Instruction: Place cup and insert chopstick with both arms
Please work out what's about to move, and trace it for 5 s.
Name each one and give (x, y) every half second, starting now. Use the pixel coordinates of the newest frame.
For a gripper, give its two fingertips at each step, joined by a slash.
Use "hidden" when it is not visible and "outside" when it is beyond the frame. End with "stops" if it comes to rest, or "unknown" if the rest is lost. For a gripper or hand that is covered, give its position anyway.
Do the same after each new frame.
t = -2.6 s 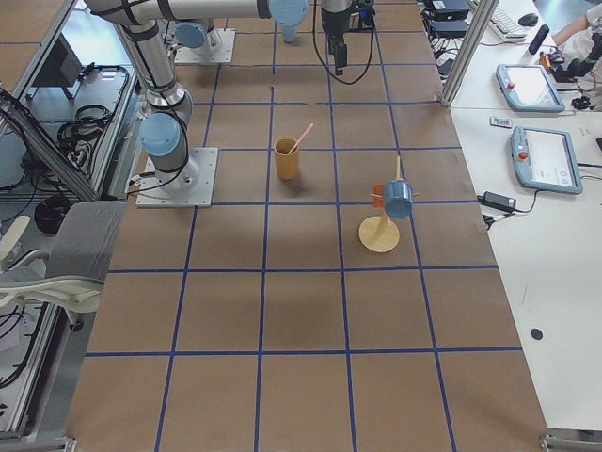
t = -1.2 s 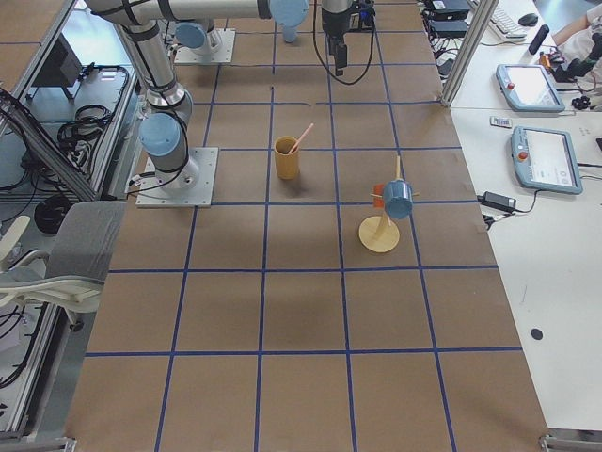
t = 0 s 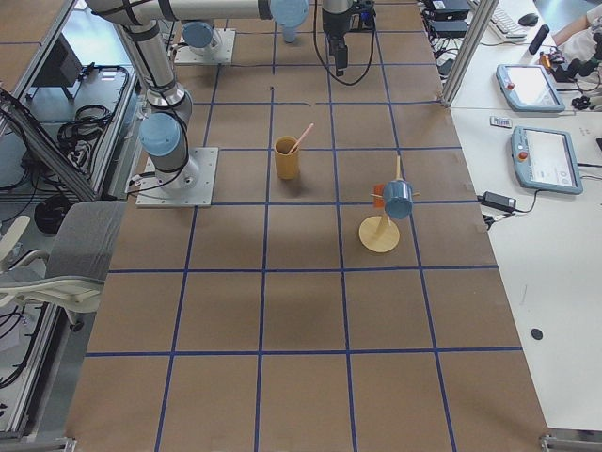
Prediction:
light blue cup: (290, 30) (290, 30) (290, 30) (291, 27) (294, 23) (301, 26) (313, 34) (315, 55) (316, 77) (317, 90) (318, 91)
robot's left gripper: outside (298, 2)/(296, 12) (288, 14)/(288, 24) (287, 23)/(287, 28) (293, 22)/(293, 22) (303, 17)/(303, 18) (313, 31)/(313, 31) (318, 52)/(318, 53) (316, 78)/(315, 79) (315, 84)/(314, 88) (329, 40)/(329, 52)
robot's right gripper: (333, 56)/(339, 75) (333, 56)/(339, 75) (331, 61)/(341, 80) (331, 59)/(338, 78) (330, 59)/(337, 78) (331, 60)/(337, 79) (330, 62)/(337, 80) (330, 68)/(338, 87) (328, 74)/(336, 93) (325, 76)/(333, 95) (320, 92)/(327, 112)

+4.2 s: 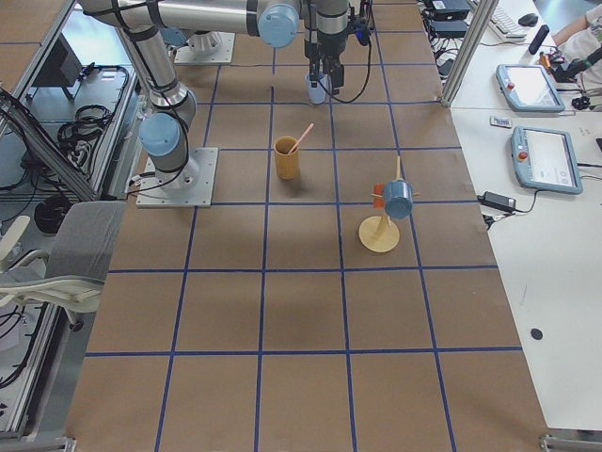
pink chopstick: (297, 143) (297, 143) (297, 143) (297, 143) (297, 143) (297, 143) (298, 139) (298, 136) (299, 131) (311, 102) (324, 72)
robot's left gripper: (314, 85)/(314, 86) (324, 69)/(323, 78) (324, 11)/(324, 23) outside outside stops
robot's right gripper: (327, 74)/(335, 93) (322, 80)/(330, 99) (318, 107)/(323, 127) (313, 118)/(316, 139) (306, 122)/(308, 141) (308, 127)/(309, 137) (309, 129)/(310, 134) (312, 124)/(312, 126) (315, 111)/(315, 113) (318, 78)/(318, 80) (337, 41)/(338, 43)

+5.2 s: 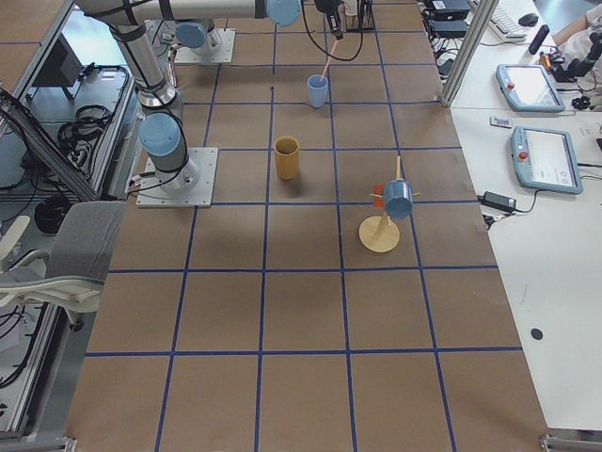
pink chopstick: (329, 59) (323, 58) (324, 66) (325, 74) (324, 80) (323, 85) stops
robot's right gripper: (340, 37)/(340, 39) (331, 36)/(331, 38) (331, 40)/(331, 42) (332, 51)/(332, 52) (331, 55)/(331, 57) (328, 53)/(329, 57) (327, 49)/(329, 58) (328, 40)/(331, 54) (336, 44)/(341, 60) (326, 59)/(332, 76) (319, 61)/(326, 79)

